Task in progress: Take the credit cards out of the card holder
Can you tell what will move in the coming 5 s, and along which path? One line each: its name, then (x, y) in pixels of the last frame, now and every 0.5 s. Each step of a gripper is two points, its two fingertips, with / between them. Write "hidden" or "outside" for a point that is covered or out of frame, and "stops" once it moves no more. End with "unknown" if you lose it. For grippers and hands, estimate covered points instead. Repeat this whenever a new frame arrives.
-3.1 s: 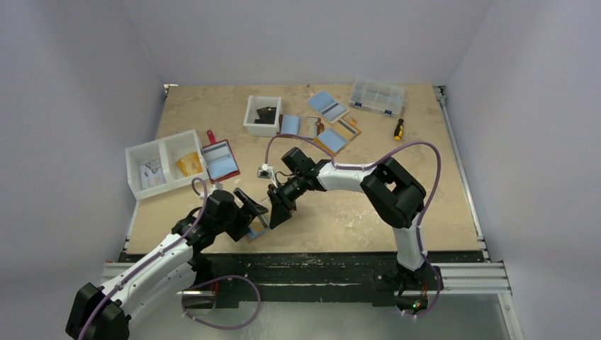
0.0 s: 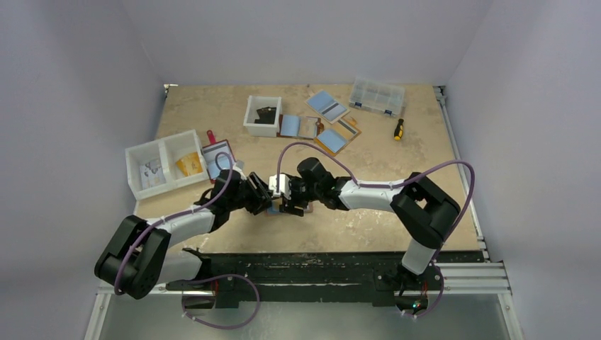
brown card holder with blue sleeves: (289, 204) (289, 204) (289, 202) (290, 200) (291, 198) (291, 196) (292, 195) (293, 193) stops
gold credit card with black stripe: (283, 204) hidden hidden hidden hidden (284, 197) hidden hidden hidden hidden (291, 190)
robot's left gripper: (274, 202)/(281, 194) (274, 201)/(281, 193) (274, 201)/(281, 192) (271, 204)/(278, 194) (272, 203)/(278, 194) (273, 202)/(279, 194) (276, 198)/(281, 190) (277, 197)/(281, 190) (277, 198)/(282, 190) (281, 190)/(285, 182) (298, 181)/(302, 174)
robot's right gripper: (283, 211)/(283, 191) (280, 214)/(281, 192) (280, 210)/(282, 191) (283, 204)/(286, 186) (283, 203)/(287, 185) (283, 204)/(287, 185) (282, 207)/(285, 186) (284, 202)/(287, 186) (286, 198)/(290, 184) (287, 197)/(292, 182) (303, 186)/(308, 169)

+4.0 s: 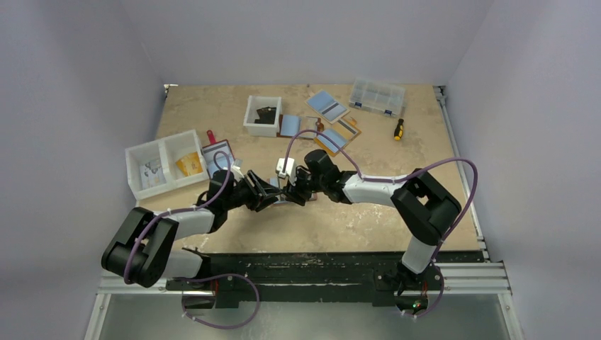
robot's left gripper: (277, 198)/(282, 190) (281, 190)/(286, 182) (301, 181)/(305, 174) (286, 168)/(295, 160) (258, 174)/(275, 160) (261, 181)/(278, 170) (265, 185)/(274, 178) (275, 188)/(284, 183) (275, 189)/(285, 183) (283, 188)/(290, 184) (286, 189)/(287, 188)
robot's right gripper: (286, 198)/(290, 184) (288, 196)/(292, 181) (304, 186)/(309, 169) (304, 190)/(307, 176) (300, 185)/(303, 173) (308, 189)/(311, 174) (300, 183)/(301, 181) (296, 186)/(297, 185) (296, 185)/(297, 184) (295, 185)/(297, 184) (290, 187)/(296, 183)

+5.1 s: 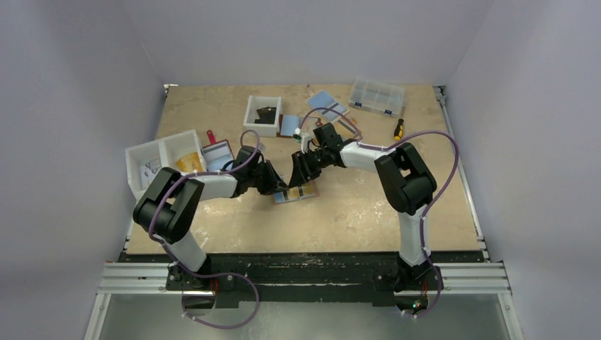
gold credit card with black stripe: (291, 190) (290, 190) (291, 190) (293, 189) (295, 188) (296, 188) (296, 188) (296, 188) (296, 188) (299, 187) (307, 185)
robot's right gripper: (290, 186)/(296, 183) (290, 183)/(296, 182) (289, 183)/(295, 182) (294, 183)/(295, 183) (298, 183)/(298, 183) (300, 183)/(301, 184) (302, 183)/(303, 183) (301, 183)/(304, 184) (301, 185)/(302, 185) (305, 184)/(306, 184) (314, 181)/(314, 181)

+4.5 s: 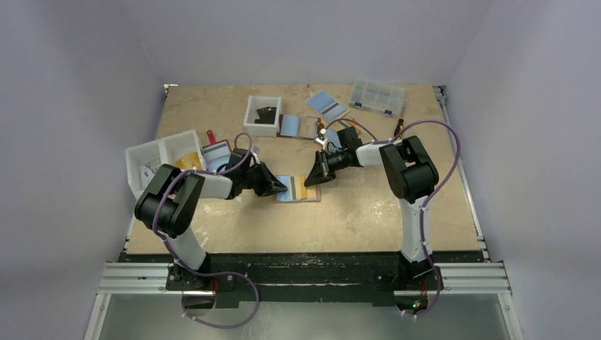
gold credit card with black stripe: (300, 187) (308, 185) (310, 185) (310, 187) (309, 191) (311, 192) (311, 191) (311, 191) (310, 185) (309, 180) (305, 182)
robot's left gripper: (284, 191)/(285, 190) (281, 190)/(284, 187) (274, 186)/(287, 177) (293, 186)/(299, 183) (301, 190)/(303, 188) (302, 190)/(304, 189) (302, 190)/(304, 189) (293, 188)/(305, 180) (290, 183)/(300, 176) (300, 179)/(307, 175) (305, 176)/(306, 176)
robot's right gripper: (306, 184)/(306, 184) (315, 180)/(315, 180) (317, 175)/(317, 175) (313, 178)/(314, 178) (313, 183)/(314, 183) (311, 186)/(313, 186) (313, 188)/(313, 188) (315, 185)/(315, 185) (315, 179)/(315, 179) (313, 174)/(313, 174) (314, 173)/(314, 173)

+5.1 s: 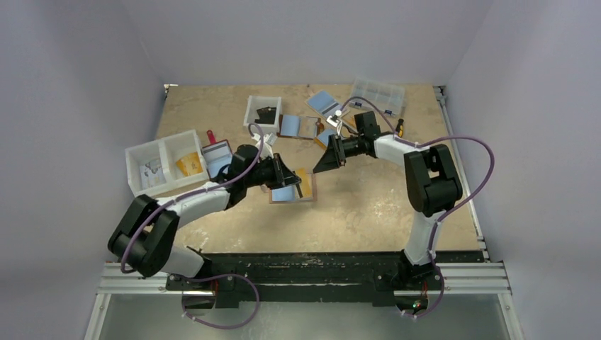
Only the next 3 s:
gold credit card with black stripe: (303, 183) hidden hidden hidden hidden hidden (193, 163)
robot's left gripper: (299, 179)/(300, 179) (232, 147)/(233, 148) (191, 143)/(192, 144) (182, 153)/(183, 153) (172, 151)/(195, 148) (186, 136)/(214, 127) (194, 111)/(221, 101)
robot's right gripper: (313, 170)/(314, 170) (319, 171)/(322, 165) (319, 172)/(323, 166) (320, 173)/(324, 167) (323, 174)/(327, 167) (353, 140)/(364, 129) (412, 93)/(441, 87)

